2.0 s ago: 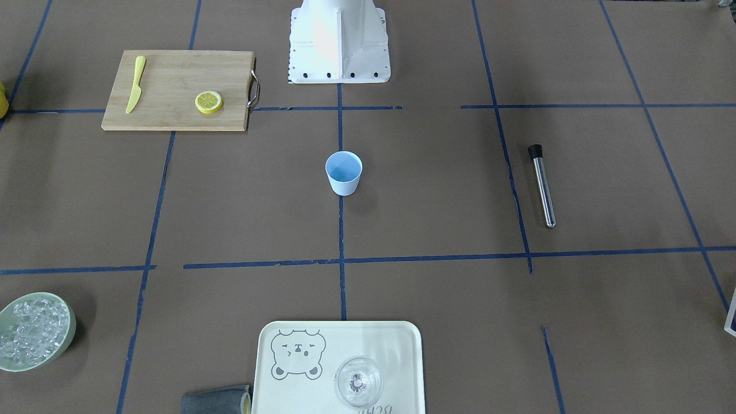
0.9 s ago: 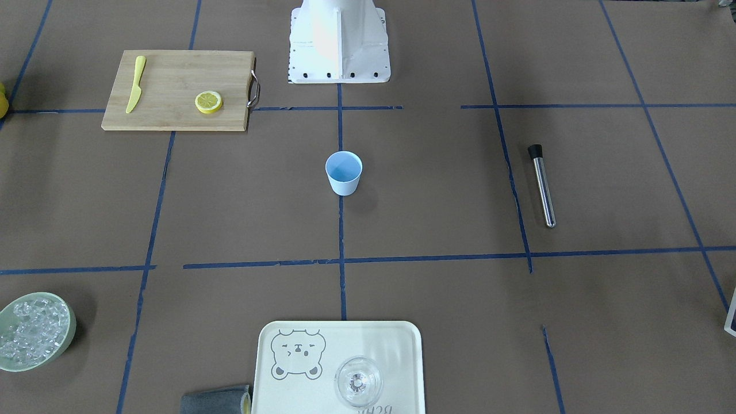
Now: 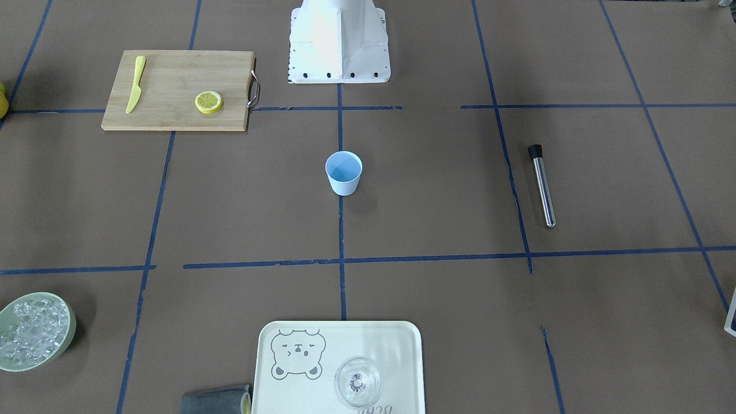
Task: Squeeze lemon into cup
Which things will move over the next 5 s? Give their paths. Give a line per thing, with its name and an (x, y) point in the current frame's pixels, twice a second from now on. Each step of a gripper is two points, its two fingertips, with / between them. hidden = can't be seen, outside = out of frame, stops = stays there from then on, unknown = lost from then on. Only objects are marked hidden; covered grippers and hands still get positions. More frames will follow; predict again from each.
robot's right gripper: outside outside (119, 147)/(74, 159) (193, 129)/(154, 137) (221, 114)/(183, 120) (228, 104)/(191, 109) (224, 100)/(188, 105) (225, 100)/(192, 104) (226, 101)/(197, 105) (224, 102)/(200, 105) (222, 94)/(212, 96)

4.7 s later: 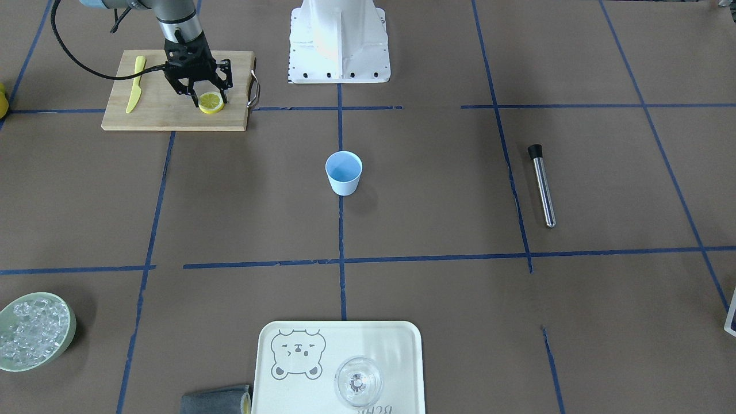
lemon slice: (212, 101) (216, 88) (241, 96) (283, 118) (325, 141) (348, 153) (348, 157) (346, 167) (345, 176) stops
robot's right gripper: (225, 100)/(201, 104) (221, 87)/(213, 89) (249, 74)/(240, 75) (298, 89)/(288, 89) (343, 134)/(333, 135) (356, 152)/(343, 152) (368, 147)/(331, 147) (360, 137)/(314, 138) (295, 145)/(246, 151) (151, 176)/(93, 193) outside

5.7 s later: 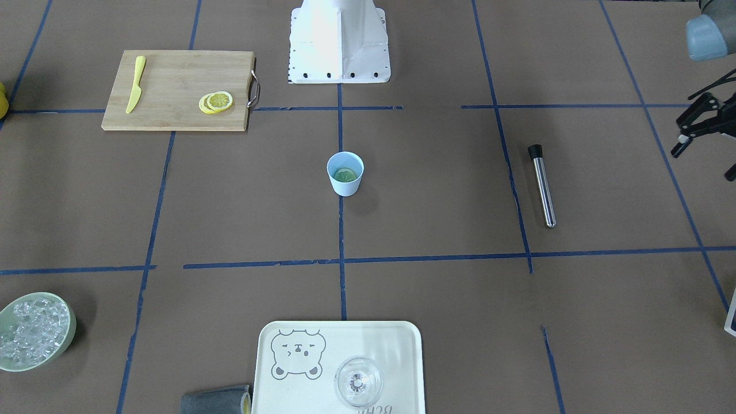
steel muddler with black tip: (542, 185) (542, 185) (542, 185) (542, 185) (542, 185) (542, 185) (543, 186) (538, 186) (521, 186) (500, 183) (452, 164)
robot's left gripper: (730, 178)/(679, 157) (662, 194)/(617, 181) (601, 205)/(568, 200) (574, 215)/(546, 212) (568, 215)/(542, 212) (562, 214)/(537, 211) (557, 215)/(537, 212) (552, 214)/(540, 213) (536, 211)/(524, 208) (492, 206)/(480, 198) (460, 189)/(448, 178)

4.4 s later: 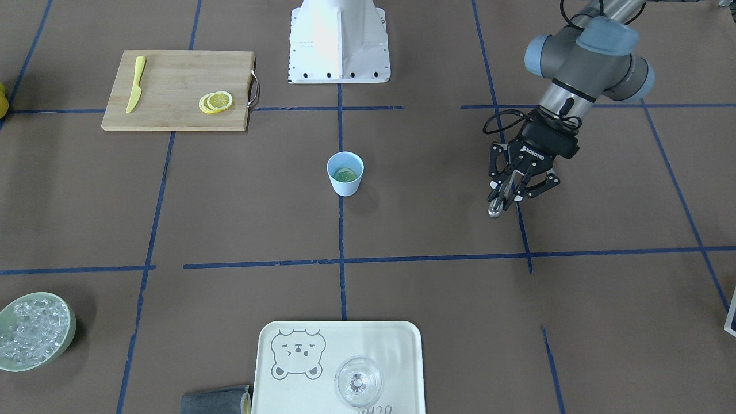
steel muddler with black tip: (508, 186) (461, 168) (414, 149) (377, 142) (353, 149) (332, 155) (331, 155) (329, 155) (332, 152) (343, 166) (388, 177)
robot's left gripper: (502, 209)/(489, 202) (465, 192)/(453, 182) (413, 162)/(403, 148) (354, 129)/(346, 115) (326, 140)/(317, 127) (323, 158)/(315, 146) (327, 172)/(318, 161) (318, 154)/(309, 143) (320, 143)/(310, 131) (327, 176)/(316, 167) (379, 199)/(367, 193)

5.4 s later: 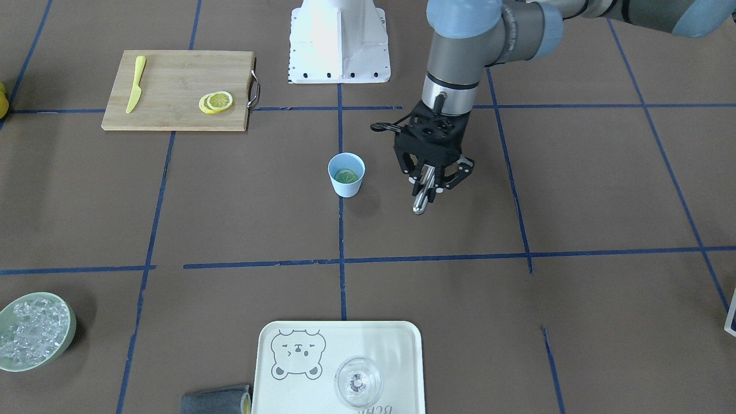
steel muddler with black tip: (427, 185) (467, 186) (507, 187) (547, 187) (553, 190) stops
robot's left gripper: (445, 198)/(431, 194) (507, 193)/(493, 194) (544, 205)/(532, 205) (563, 217)/(550, 217) (574, 217)/(546, 215) (645, 217)/(598, 208) outside/(735, 181) outside outside stops

